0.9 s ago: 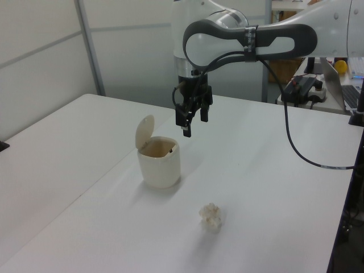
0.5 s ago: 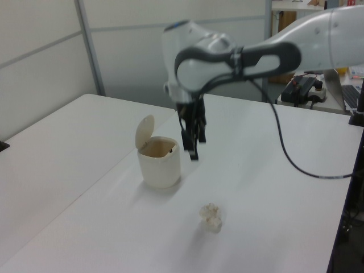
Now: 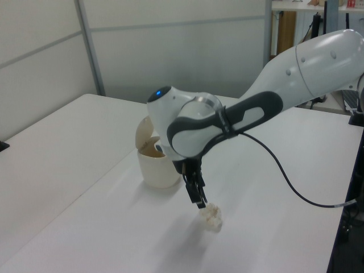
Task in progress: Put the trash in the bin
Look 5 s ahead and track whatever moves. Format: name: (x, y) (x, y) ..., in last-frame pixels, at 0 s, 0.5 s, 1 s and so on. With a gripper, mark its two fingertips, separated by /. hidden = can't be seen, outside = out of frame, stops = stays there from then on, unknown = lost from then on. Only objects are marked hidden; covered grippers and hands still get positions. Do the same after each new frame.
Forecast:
crumpled white paper ball: (211, 217) (211, 217) (206, 209) (193, 168) (171, 139) (154, 135) hidden hidden hidden hidden hidden
gripper: (202, 186)/(202, 206) (208, 197)/(210, 214) (212, 203)/(212, 210) (199, 161)/(199, 163) (178, 133)/(177, 134) (162, 135)/(160, 137) (169, 133)/(158, 142) (196, 130)/(181, 145) (215, 108)/(198, 122) stops

